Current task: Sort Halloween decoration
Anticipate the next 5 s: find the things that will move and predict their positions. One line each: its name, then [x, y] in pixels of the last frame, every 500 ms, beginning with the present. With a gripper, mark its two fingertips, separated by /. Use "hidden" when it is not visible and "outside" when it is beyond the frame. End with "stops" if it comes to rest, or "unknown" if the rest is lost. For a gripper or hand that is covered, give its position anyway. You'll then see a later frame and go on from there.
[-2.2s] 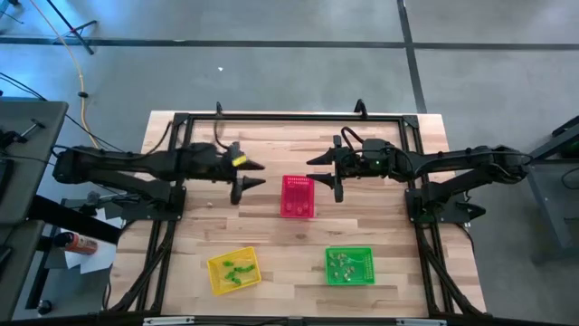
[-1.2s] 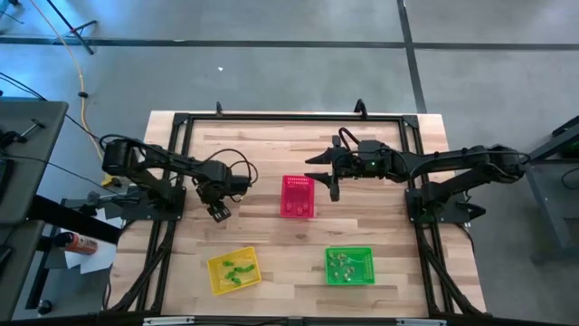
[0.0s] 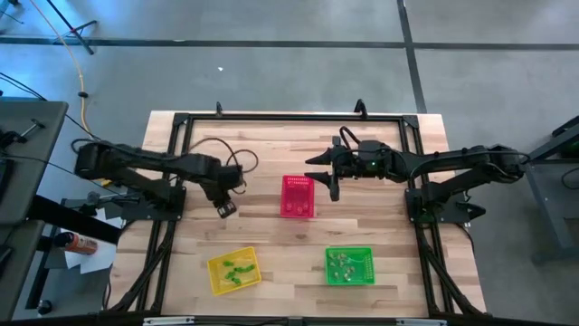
small pale Halloween decoration: hidden [267, 166] [269, 159] [280, 171] [319, 212] [335, 234] [342, 249] [348, 262] stops
robot's left gripper: [222, 203]/[223, 204] [268, 166]/[268, 167] [271, 156]/[271, 158] [278, 163]/[278, 165] [318, 213]/[318, 215] [356, 251]/[355, 253] [354, 265]/[353, 267] [345, 243]/[343, 256] [296, 175]/[296, 179] [256, 160]/[256, 161] [252, 161]/[252, 162]
robot's right gripper: [305, 174]/[306, 163] [303, 164]/[304, 153] [303, 164]/[304, 153] [304, 161]/[305, 150] [323, 117]/[329, 106] [323, 115]/[329, 105] [323, 116]/[328, 105] [323, 117]/[327, 107] [339, 116]/[344, 104] [328, 146]/[330, 136] [326, 177]/[326, 176]

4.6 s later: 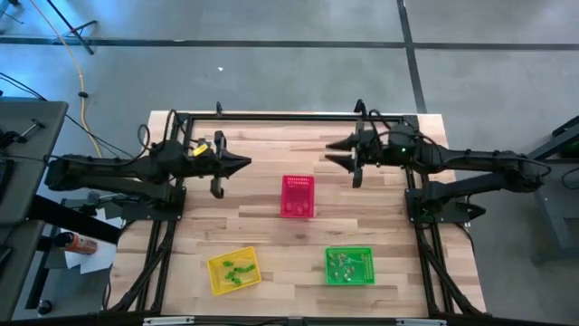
robot's left gripper: [252, 160]/[252, 160] [252, 161]/[252, 161] [252, 161]/[252, 161] [250, 165]/[250, 165] [240, 173]/[240, 173] [241, 176]/[241, 176] [242, 178]/[242, 178] [233, 183]/[233, 183] stops
robot's right gripper: [325, 154]/[326, 145] [327, 178]/[327, 178] [325, 167]/[325, 167] [331, 173]/[331, 173] [344, 173]/[344, 173] [352, 178]/[352, 178] [356, 178]/[356, 178] [356, 185]/[356, 185] [364, 178]/[364, 178] stops

